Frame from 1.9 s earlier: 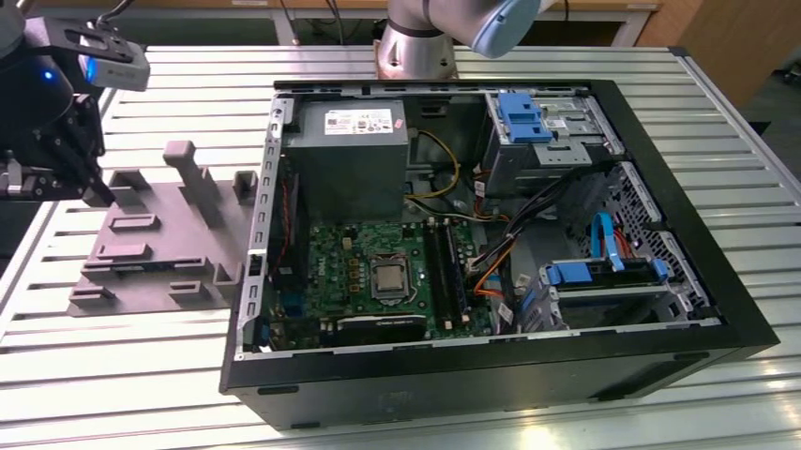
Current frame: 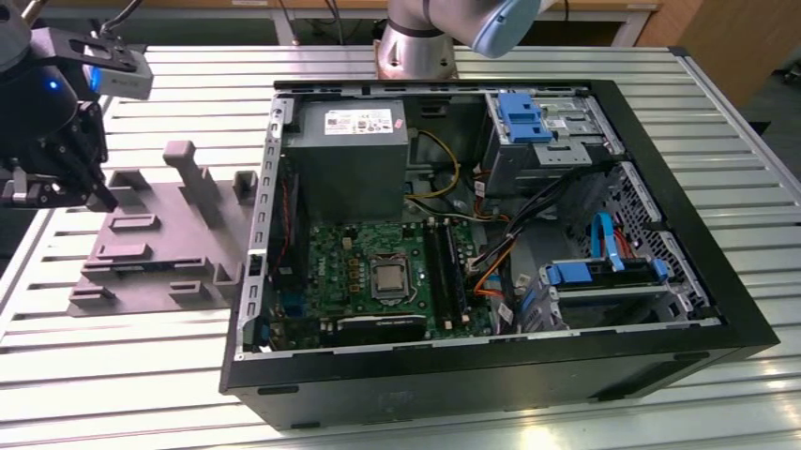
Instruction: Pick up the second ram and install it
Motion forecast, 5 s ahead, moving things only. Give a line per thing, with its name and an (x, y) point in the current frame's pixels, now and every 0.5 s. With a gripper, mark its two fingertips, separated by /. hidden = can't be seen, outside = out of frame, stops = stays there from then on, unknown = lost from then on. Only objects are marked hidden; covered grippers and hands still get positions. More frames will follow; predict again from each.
gripper: (110, 213)/(110, 214) (111, 215)/(111, 215) (112, 216)/(112, 216) (114, 218)/(113, 218) (115, 221)/(115, 222) (116, 225)/(115, 225) (117, 227)/(117, 227) (118, 228)/(118, 229) stops

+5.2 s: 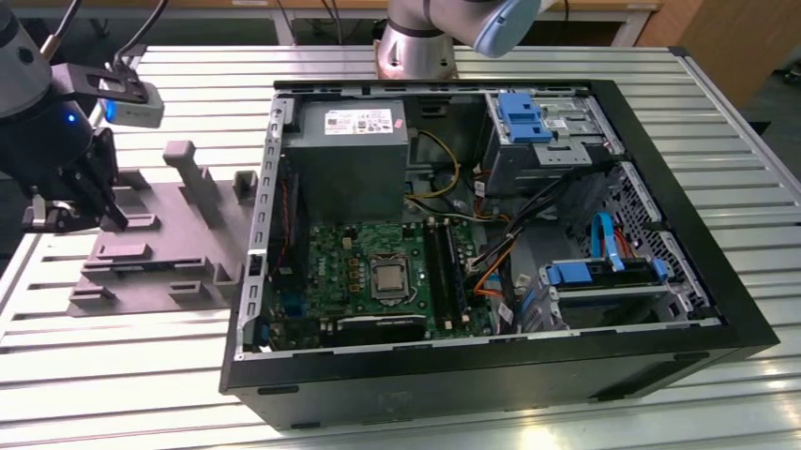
gripper: (121, 232)/(121, 233) (122, 233)/(122, 234) (123, 235)/(123, 235) (125, 236)/(125, 237) (126, 237)/(126, 238) (127, 239)/(127, 239) (128, 240)/(128, 240) (130, 243)/(130, 243) (132, 245)/(132, 246) stops

